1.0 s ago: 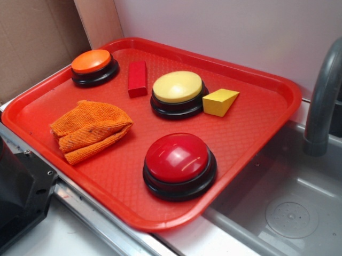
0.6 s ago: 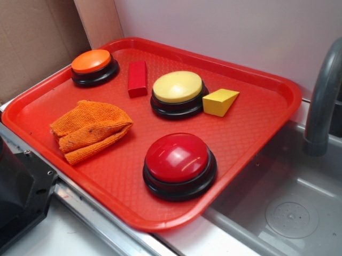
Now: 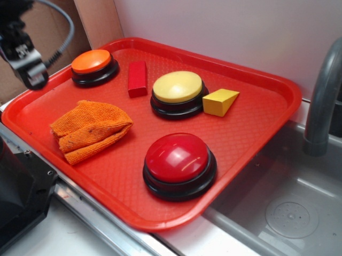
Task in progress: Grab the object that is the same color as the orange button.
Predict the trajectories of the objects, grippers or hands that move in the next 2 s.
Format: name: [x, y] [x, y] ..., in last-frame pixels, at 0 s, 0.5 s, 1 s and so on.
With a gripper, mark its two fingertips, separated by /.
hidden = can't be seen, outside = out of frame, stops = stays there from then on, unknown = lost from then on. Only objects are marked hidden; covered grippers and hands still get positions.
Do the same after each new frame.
orange cloth: [90, 130] [91, 130] [92, 130] [87, 125] [77, 95]
robot's right gripper: [23, 60]/[42, 80] [50, 85]/[69, 107] [59, 116]/[74, 133] [74, 132]/[81, 139] [52, 85]/[58, 90]

